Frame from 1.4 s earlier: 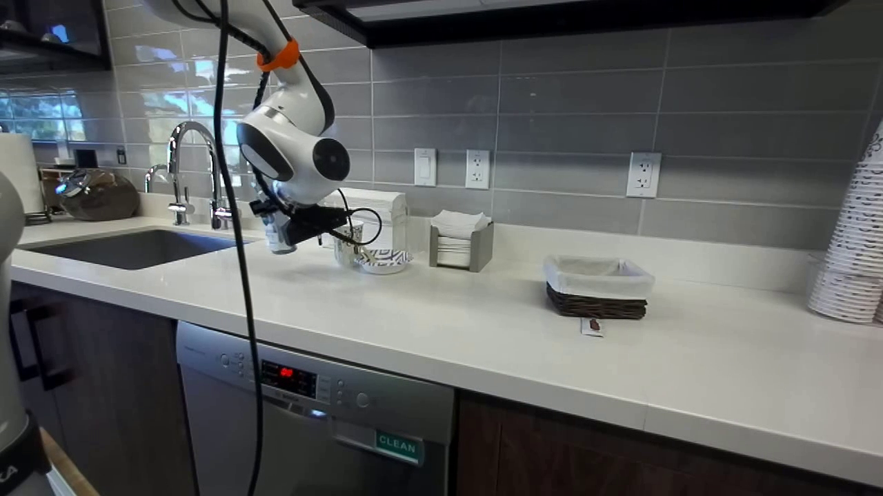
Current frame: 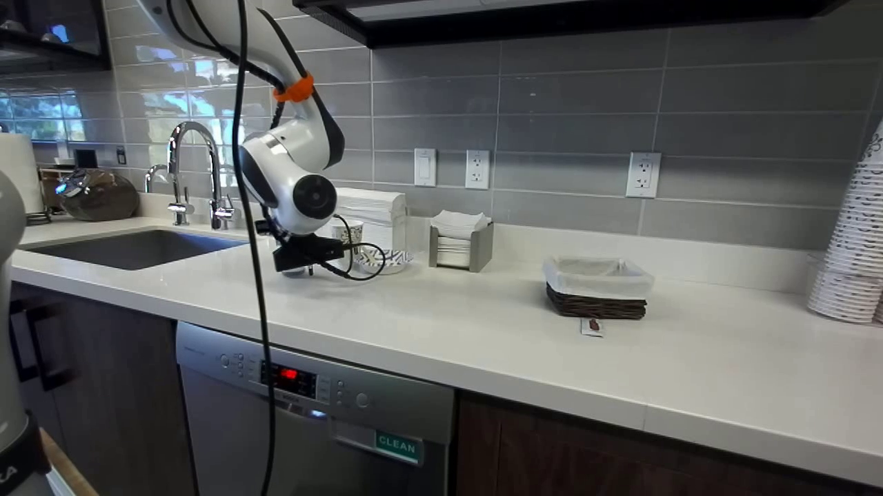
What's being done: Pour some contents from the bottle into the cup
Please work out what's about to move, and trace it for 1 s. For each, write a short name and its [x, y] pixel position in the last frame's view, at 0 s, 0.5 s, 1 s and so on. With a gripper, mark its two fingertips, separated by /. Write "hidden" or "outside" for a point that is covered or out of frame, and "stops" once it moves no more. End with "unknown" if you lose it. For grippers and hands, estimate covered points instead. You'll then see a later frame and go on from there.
gripper: [294, 227]/[270, 231] [295, 216]/[257, 226] [298, 196]/[257, 207]

